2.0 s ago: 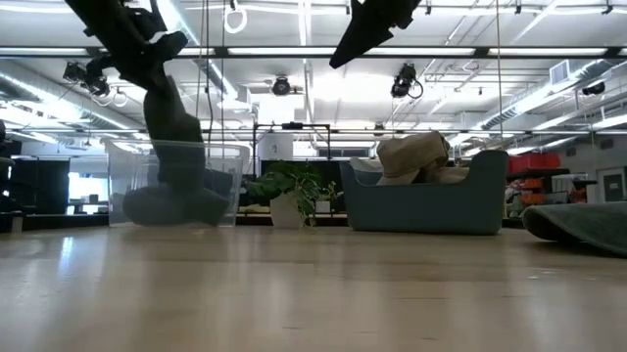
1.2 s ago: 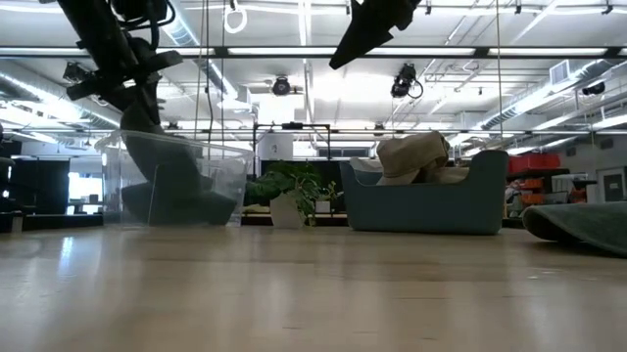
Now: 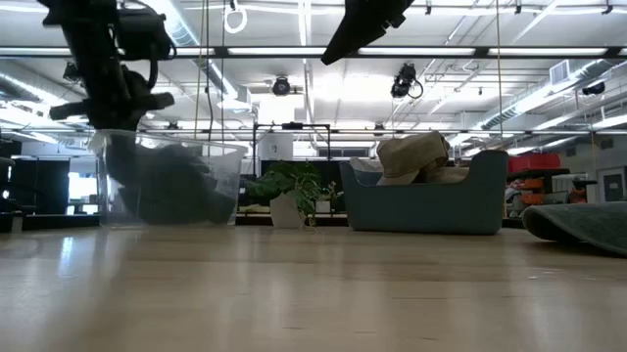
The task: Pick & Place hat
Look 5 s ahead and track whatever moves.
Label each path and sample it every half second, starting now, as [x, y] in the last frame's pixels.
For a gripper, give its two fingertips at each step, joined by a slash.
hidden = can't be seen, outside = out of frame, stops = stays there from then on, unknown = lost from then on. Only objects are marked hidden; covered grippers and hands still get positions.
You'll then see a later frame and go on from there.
dark green baseball cap: [594, 227] [594, 227] [594, 227] [594, 227] [592, 228] [590, 229] [564, 210] [474, 106] [390, 82] [387, 84] [359, 85]
robot's left gripper: [133, 155]/[133, 155] [166, 111]/[166, 111] [209, 40]/[210, 37] [245, 28]/[248, 11] [267, 28]/[271, 9] outside outside [271, 43]/[281, 23] [293, 35]/[302, 12] [287, 53]/[297, 32] [294, 47]/[299, 35]
robot's right gripper: [325, 60]/[328, 59] [319, 56]/[321, 55] [422, 29]/[413, 36] outside/[592, 100] outside/[621, 176] outside/[604, 205] [609, 218]/[604, 218] [418, 66]/[417, 66] [365, 45]/[365, 45] [361, 46]/[361, 46] [344, 46]/[344, 46]

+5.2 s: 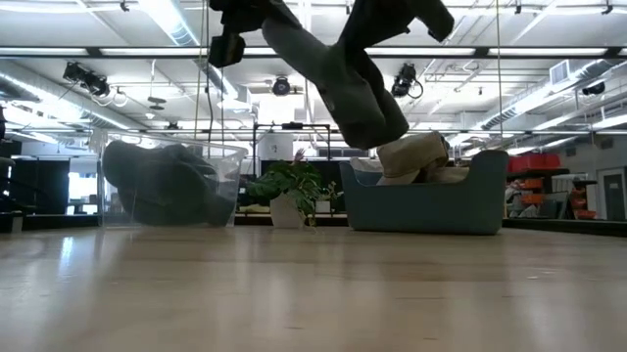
dark green baseball cap: [160, 173] [160, 173] [160, 173] [160, 173] [150, 176] [146, 177] [145, 177] [146, 178] [148, 181] [161, 182] [165, 182]
dark green baseball cap: [345, 86] [272, 76] [198, 98] [186, 113] [175, 134] [172, 139] [172, 139] [171, 141] [162, 154] stops
clear plastic bin: [169, 180] [169, 180] [169, 180] [169, 180] [160, 179] [156, 179] [155, 179] [155, 179] [156, 179] [166, 180] [168, 180]
robot's left gripper: [297, 32]/[298, 30] [245, 34]/[246, 33] [182, 49]/[182, 48] [173, 67]/[174, 67] [169, 92]/[170, 92] [156, 109]/[163, 107] [148, 77]/[166, 73] [170, 91]/[171, 91] [139, 145]/[139, 145] [144, 166]/[144, 166] [196, 47]/[196, 47]
robot's right gripper: [340, 51]/[338, 49] [351, 59]/[354, 57] [352, 62]/[355, 59] [349, 73]/[352, 72] [347, 79]/[349, 75] [345, 76]/[346, 73] [342, 74]/[343, 71] [336, 70]/[339, 68] [336, 70]/[339, 68] [334, 73]/[336, 72] [347, 15]/[350, 20]

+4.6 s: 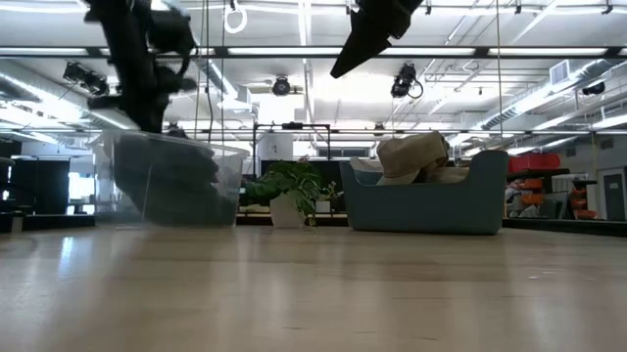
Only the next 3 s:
robot's left gripper: [158, 146]/[158, 146] [199, 28]/[199, 28] [181, 20]/[181, 20] [169, 46]/[169, 46] [166, 63]/[166, 63] [166, 62]/[166, 62] [166, 74]/[166, 74]
robot's right gripper: [334, 73]/[335, 72] outside/[360, 1] outside [465, 5]/[465, 5] [481, 43]/[481, 44] [486, 73]/[486, 73] [481, 98]/[481, 99]

